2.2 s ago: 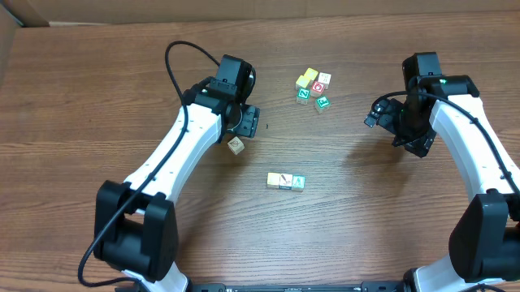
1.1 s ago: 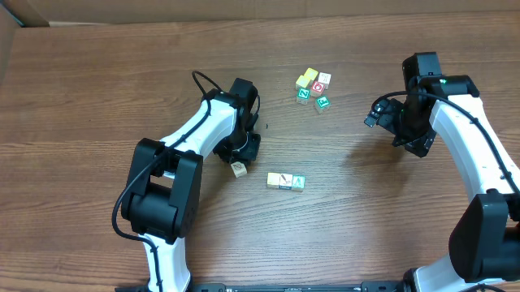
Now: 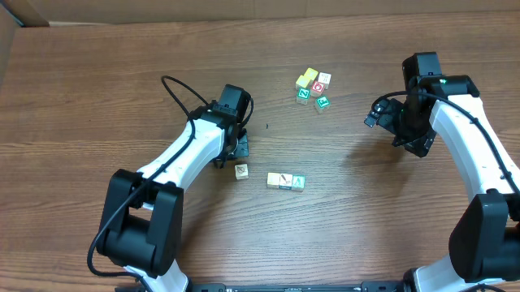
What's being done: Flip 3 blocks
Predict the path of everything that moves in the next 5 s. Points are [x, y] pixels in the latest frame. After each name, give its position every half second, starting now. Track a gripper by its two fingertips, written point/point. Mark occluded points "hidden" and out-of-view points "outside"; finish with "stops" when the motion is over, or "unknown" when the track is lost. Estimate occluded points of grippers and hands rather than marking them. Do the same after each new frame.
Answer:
white block with round symbol: [241, 172] [242, 174] [243, 176] [243, 176] [246, 176] [249, 176] [254, 177] [258, 178] [261, 178] stops
robot's left gripper: [229, 152]/[229, 152] [240, 163]/[240, 163] [240, 164]/[240, 164] [227, 168]/[227, 168] [235, 172]/[235, 172] [241, 171]/[241, 171] [249, 172]/[249, 172] [253, 175]/[253, 175] stops

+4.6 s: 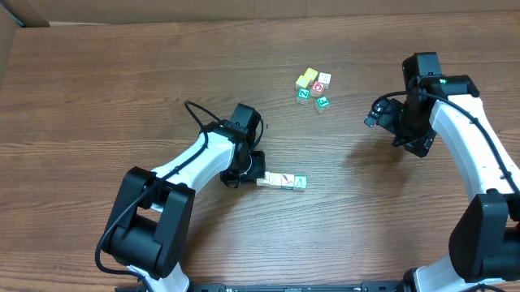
robot's left gripper: [255, 179]/[255, 179] [249, 177]/[249, 177] [247, 176]/[247, 176] [237, 181]/[237, 181] [223, 156]/[223, 156] [236, 163]/[236, 163] [239, 172]/[239, 172] [242, 172]/[243, 172] [248, 177]/[248, 177] [248, 178]/[248, 178] [241, 182]/[241, 182]
robot's right gripper: [369, 126]/[404, 146] [369, 126]/[404, 146] [369, 123]/[404, 143] [373, 130]/[377, 133] [365, 153]/[365, 153] [345, 175]/[345, 175] [325, 184]/[325, 184] [315, 183]/[315, 183] [311, 180]/[311, 180] [304, 180]/[304, 180] [299, 179]/[299, 179]

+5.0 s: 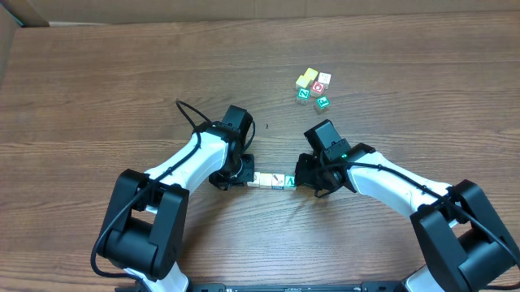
green letter block: [290, 182] [290, 182] [289, 182] [288, 182] [288, 182] [287, 183] [287, 183] [285, 187] [283, 190] [281, 193] [280, 194]
robot's left gripper: [241, 182]/[241, 182] [237, 183]/[237, 183] [238, 183]/[238, 183] [240, 182]/[240, 182] [242, 178]/[242, 178] [242, 176]/[242, 176] [243, 175]/[243, 175] [244, 172]/[244, 172] [243, 168]/[243, 168] [246, 164]/[246, 164] [247, 161]/[247, 161]
robot's right gripper: [299, 179]/[299, 179] [303, 186]/[304, 187] [297, 184]/[298, 185] [296, 185]/[298, 185] [297, 185]/[298, 185] [296, 186]/[296, 186] [295, 187]/[295, 187] [295, 188]/[295, 188] [291, 196]/[291, 196] [289, 201]/[289, 201] [285, 206]/[285, 206]

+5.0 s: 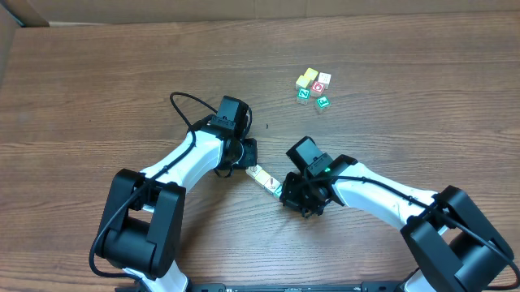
green letter block: [280, 194] [280, 194] [280, 194] [280, 194] [280, 194] [279, 194] [279, 194] [278, 195] [274, 196] stops
robot's left gripper: [247, 161]/[247, 161] [240, 154]/[240, 154] [234, 161]/[235, 161] [239, 159]/[239, 159] [246, 157]/[246, 157] [249, 159]/[249, 159] [249, 163]/[249, 163] [249, 162]/[249, 162] [250, 159]/[250, 159] stops
robot's right gripper: [285, 206]/[285, 206] [295, 215]/[295, 215] [294, 200]/[295, 200] [293, 202]/[293, 202] [293, 200]/[293, 200] [290, 200]/[290, 200] [291, 199]/[291, 199] [289, 200]/[289, 200] [284, 203]/[284, 203] [280, 206]/[281, 206] [278, 209]/[278, 209]

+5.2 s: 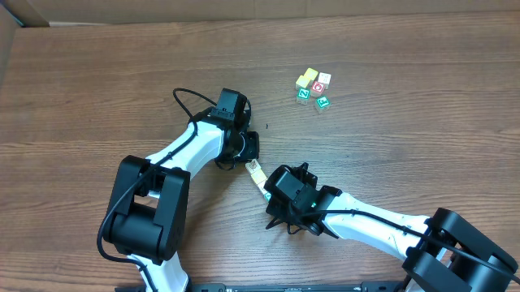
robot's left gripper: [253, 156]/[253, 156] [253, 156]/[253, 156] [253, 155]/[253, 155] [247, 151]/[247, 151] [237, 149]/[237, 149] [242, 153]/[242, 153] [245, 156]/[245, 156] [248, 162]/[248, 162] [251, 158]/[251, 158] [252, 156]/[252, 156] [250, 150]/[250, 150]
robot's right gripper: [278, 209]/[278, 209] [276, 209]/[276, 209] [268, 212]/[268, 212] [270, 216]/[270, 216] [273, 215]/[273, 215] [272, 215]/[272, 215] [271, 214]/[271, 214] [271, 214]/[271, 214] [271, 212]/[271, 212] [267, 214]/[267, 214] [267, 216]/[267, 216]

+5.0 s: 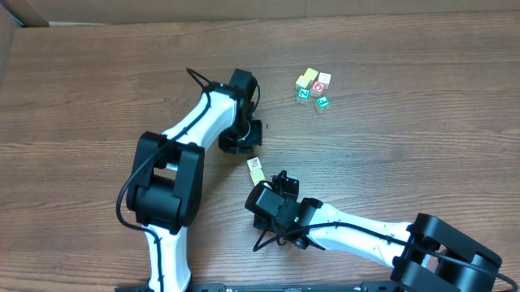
robot's left gripper: [250, 150]/[250, 150] [215, 125]/[215, 125] [210, 135]/[210, 135] [236, 173]/[236, 173] [238, 175]/[238, 175] [242, 169]/[242, 169] [246, 175]/[246, 175] [249, 175]/[249, 175] [248, 179]/[248, 179] [250, 183]/[251, 183] [250, 186]/[250, 186]
robot's right gripper: [267, 216]/[267, 216] [280, 180]/[280, 180] [302, 163]/[302, 163] [298, 162]/[298, 162] [284, 169]/[284, 169] [290, 165]/[291, 165] stops

